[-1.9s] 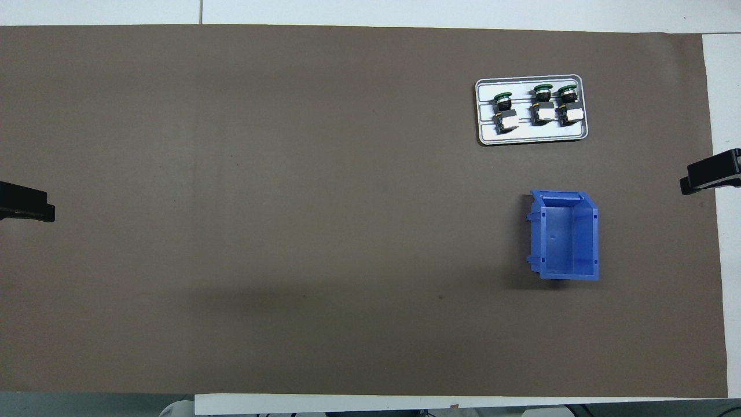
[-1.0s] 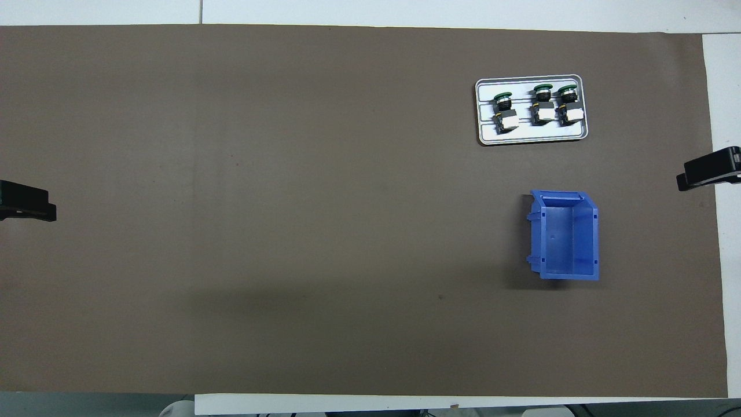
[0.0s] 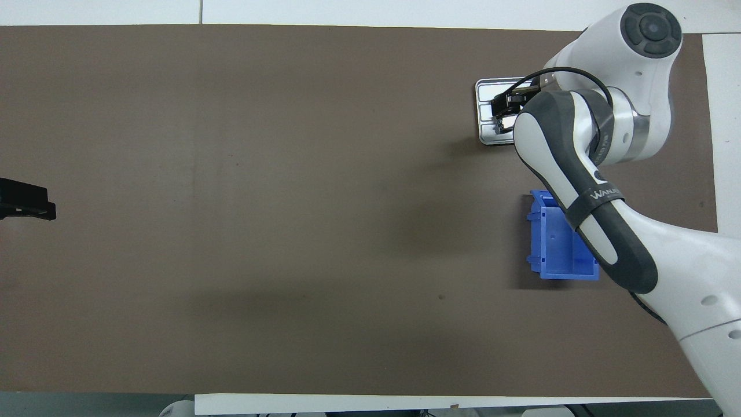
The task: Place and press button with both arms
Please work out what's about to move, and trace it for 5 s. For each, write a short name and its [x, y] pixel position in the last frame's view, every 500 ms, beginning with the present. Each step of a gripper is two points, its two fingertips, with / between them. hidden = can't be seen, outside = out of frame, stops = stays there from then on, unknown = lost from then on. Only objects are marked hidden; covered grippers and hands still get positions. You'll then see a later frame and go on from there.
green push button: [505, 112] [505, 112] [505, 112] [501, 110] [485, 101] hidden hidden hidden hidden hidden [336, 202]
robot's right gripper: [539, 111]/[497, 115] [528, 112]/[490, 116] [521, 119]/[488, 124] [514, 122]/[497, 125] [492, 126]/[473, 125] [398, 175]/[380, 167] [344, 208]/[334, 193] [333, 207]/[329, 190] [330, 213]/[326, 193] [348, 193]/[341, 149] [482, 176]/[455, 126]

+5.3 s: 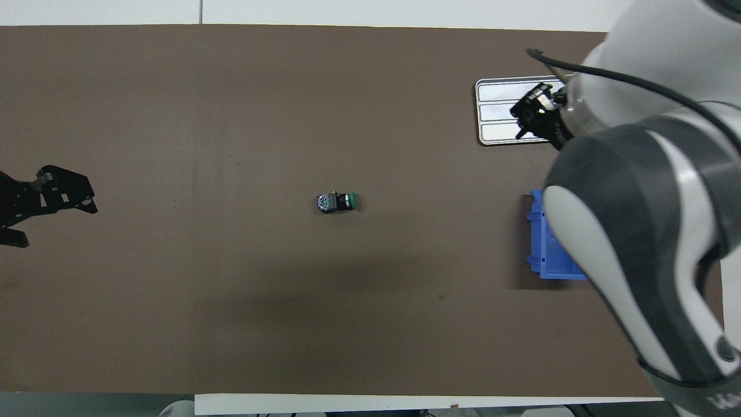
robot's left gripper: [93, 206]/[29, 238] [161, 194]/[113, 237] [246, 175]/[222, 222] [301, 170]/[292, 216] [328, 174]/[324, 216] [337, 176]/[336, 216] [342, 180]/[342, 215] [342, 186]/[343, 209] [343, 191]/[343, 205] [347, 188]/[347, 202] [326, 166]/[327, 181]
robot's right gripper: [592, 184]/[544, 140] [706, 181]/[637, 162] [727, 194]/[659, 190] [740, 195]/[674, 192] stops

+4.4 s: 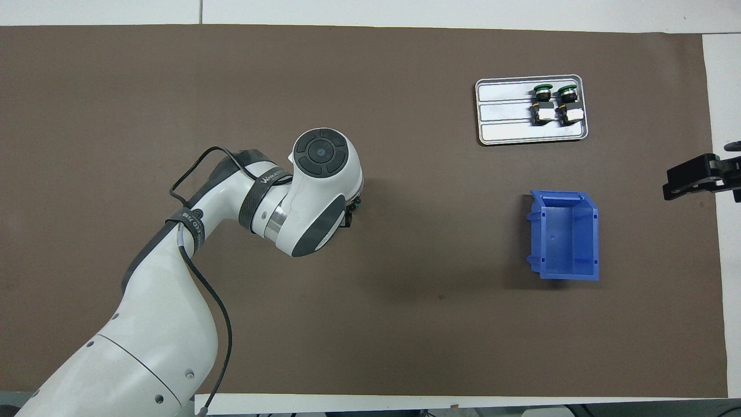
green push button: hidden hidden [332, 181] [331, 178] [328, 173] [326, 176] [323, 187] [323, 191] [328, 194] stops
robot's left gripper: [346, 191]/[346, 205] [333, 169]/[333, 184] [326, 172]/[326, 188] [332, 163]/[332, 179] [326, 162]/[326, 178] [325, 165]/[326, 180] [322, 177]/[323, 192] [322, 180]/[324, 195] [326, 181]/[329, 196] [332, 187]/[335, 202] [331, 186]/[334, 202]

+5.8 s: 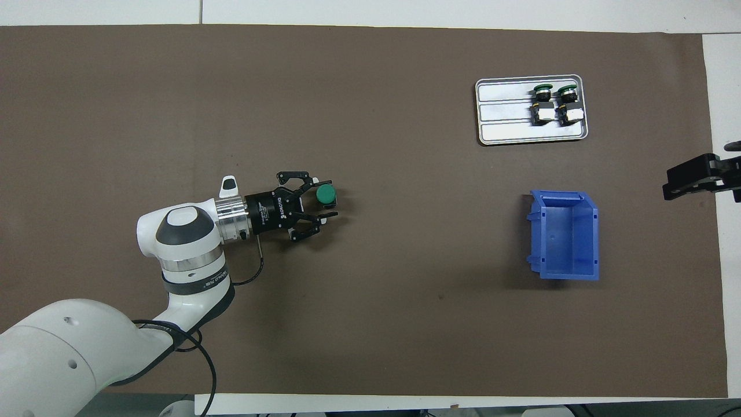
robot's left gripper: [327, 180]/[333, 208] [319, 166]/[329, 207] [316, 159]/[328, 201] [308, 159]/[316, 204] [299, 162]/[299, 209] [284, 166]/[267, 208] [271, 172]/[238, 203] [287, 175]/[247, 196] [315, 182]/[303, 186] [320, 188]/[320, 188] [325, 187]/[324, 187]

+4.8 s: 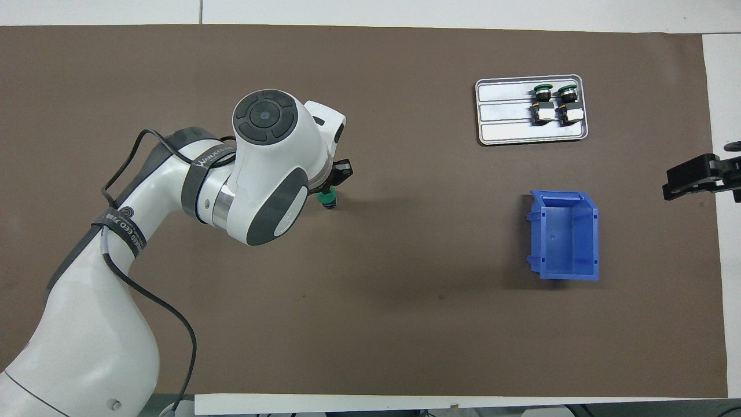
robot's left gripper: [324, 187]/[324, 187] [324, 188]/[324, 188] [325, 188]/[324, 188] [328, 179]/[308, 186] [279, 164]/[232, 179] [180, 164]/[128, 174] [101, 179]/[42, 188] [67, 191]/[1, 199] [51, 189]/outside [43, 185]/outside [46, 185]/outside
robot's right gripper: [736, 195]/[669, 193] [736, 195]/[669, 193] [736, 195]/[669, 193] [736, 195]/[669, 193] [736, 195]/[669, 193] [736, 195]/[669, 193] [736, 195]/[669, 193] [735, 205]/[668, 203] [685, 186]/[622, 189] [412, 198]/[353, 194] [353, 201]/[306, 199]

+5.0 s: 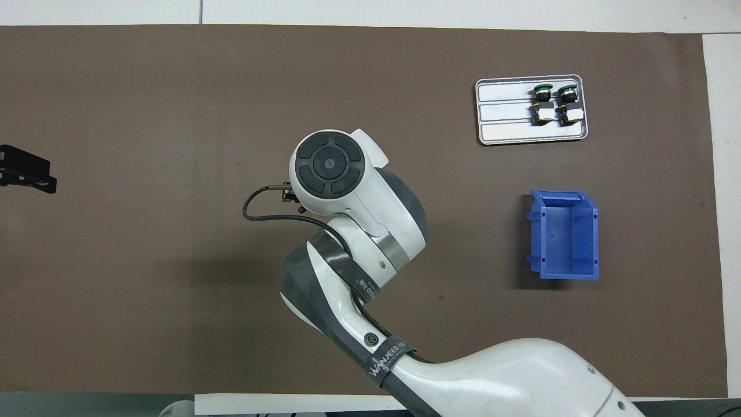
robot's right gripper: [352, 201]/[305, 199] [344, 202]/[301, 202] [340, 190]/[307, 191] [337, 189]/[320, 189] [420, 161]/[400, 165] [575, 194]/[556, 201] [575, 201]/[557, 206] [577, 207]/[560, 211] [571, 208]/[555, 212] [575, 206]/[549, 213] [622, 192]/[577, 203]

